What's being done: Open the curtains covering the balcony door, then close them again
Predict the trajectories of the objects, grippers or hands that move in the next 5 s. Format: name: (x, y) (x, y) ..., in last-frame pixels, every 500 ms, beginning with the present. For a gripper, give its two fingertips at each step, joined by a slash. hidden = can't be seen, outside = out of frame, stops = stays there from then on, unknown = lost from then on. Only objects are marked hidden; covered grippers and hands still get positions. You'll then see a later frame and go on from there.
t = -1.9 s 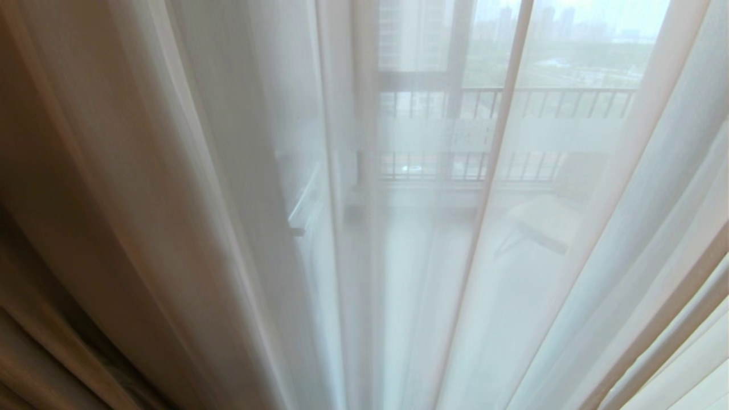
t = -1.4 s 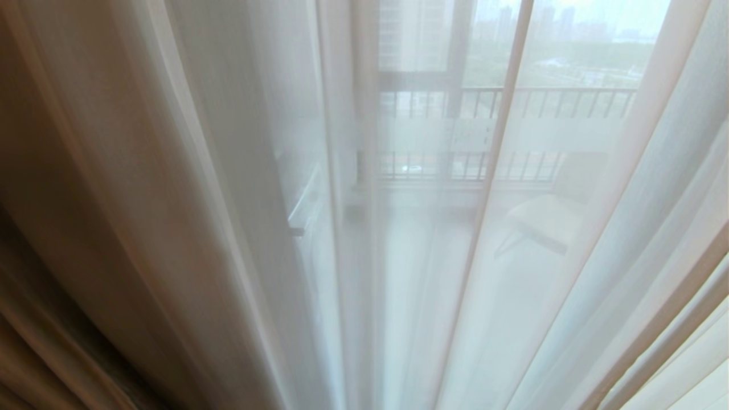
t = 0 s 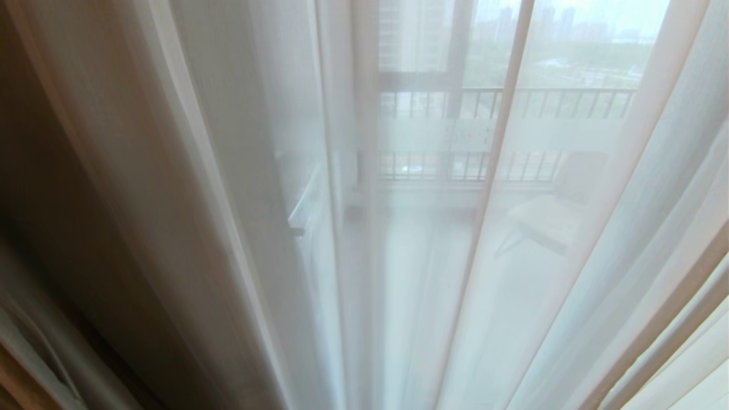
brown blackout curtain: (47, 350) (54, 332) (68, 303) (85, 270) (97, 254) (105, 244) (111, 239) (116, 236) (124, 232) (132, 227) (139, 224)
left gripper: outside outside (15, 79)/(11, 74) (52, 64)/(47, 60) (84, 61)/(79, 57) (107, 66)/(103, 63) (126, 72)/(122, 68) (145, 76)/(141, 73) (168, 79)/(163, 76) (194, 83)/(190, 80) (219, 86)/(215, 83)

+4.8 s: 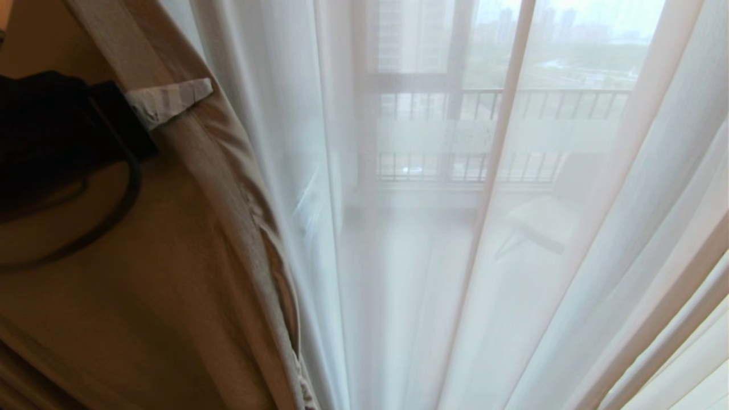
brown blackout curtain: (137, 224) (141, 222) (149, 220) (156, 217) (162, 215) (177, 214) (188, 212) (195, 211) (199, 211) (184, 222) (157, 239)
left gripper: (211, 85)/(206, 82) (232, 87)/(227, 84) (254, 88)/(249, 84) (273, 93)/(268, 89) (293, 87)/(288, 84) (332, 94)/(327, 92) (353, 98)/(348, 95) (377, 105)/(372, 103) (386, 113)/(382, 111) (329, 91)/(325, 88) (236, 68)/(231, 64)

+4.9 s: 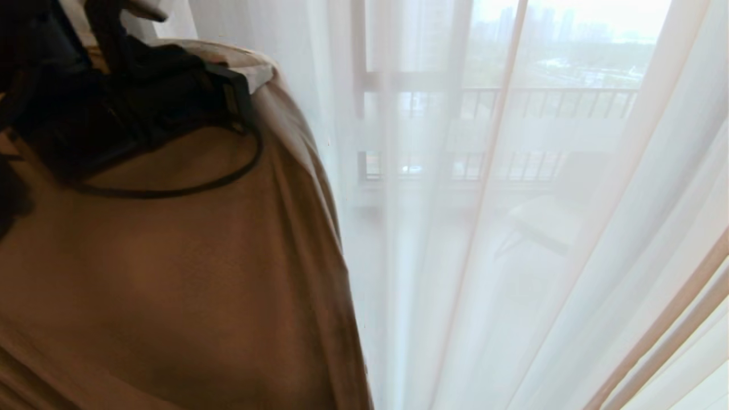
brown blackout curtain: (169, 233) (130, 251) (114, 253) (112, 251) (121, 236) (152, 209) (201, 203) (250, 198) (289, 195) (327, 192) (349, 197)
brown blackout curtain: hidden hidden hidden hidden hidden hidden hidden (715, 397) (708, 389) (701, 381) (693, 371)
left gripper: (272, 72)/(268, 68) (154, 59)/(149, 56) (113, 59)/(107, 54) (125, 67)/(98, 58) (113, 114)/(58, 99) (62, 194)/(11, 171) outside outside outside outside outside

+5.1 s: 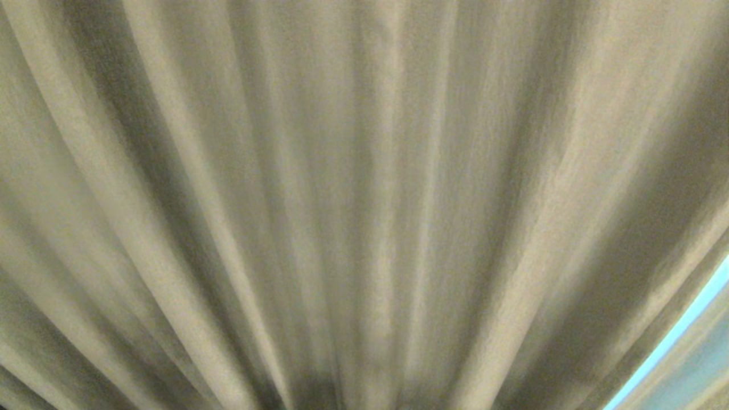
brown blackout curtain: (353, 199) (360, 203) (364, 205) (364, 205) (364, 205) (364, 205) (364, 205) (362, 204) (356, 201) (344, 195) (315, 193)
brown blackout curtain: (691, 368) (709, 386) hidden hidden hidden hidden hidden (715, 395) (696, 372) (680, 336) (658, 274)

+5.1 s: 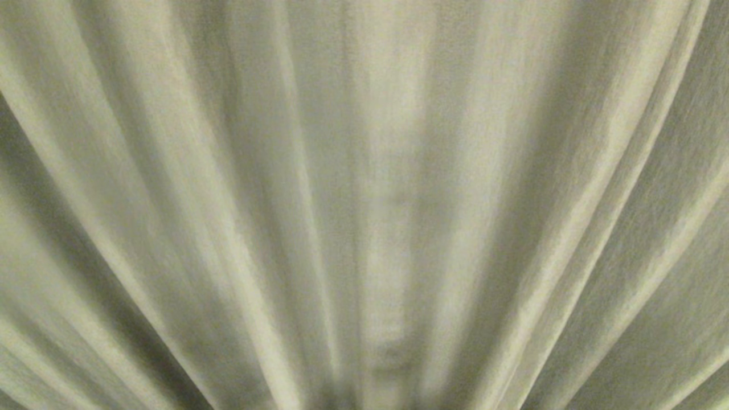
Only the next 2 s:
brown blackout curtain: (310, 194) (271, 198) (232, 200) stops
brown blackout curtain: (654, 263) (632, 228) (595, 213) stops

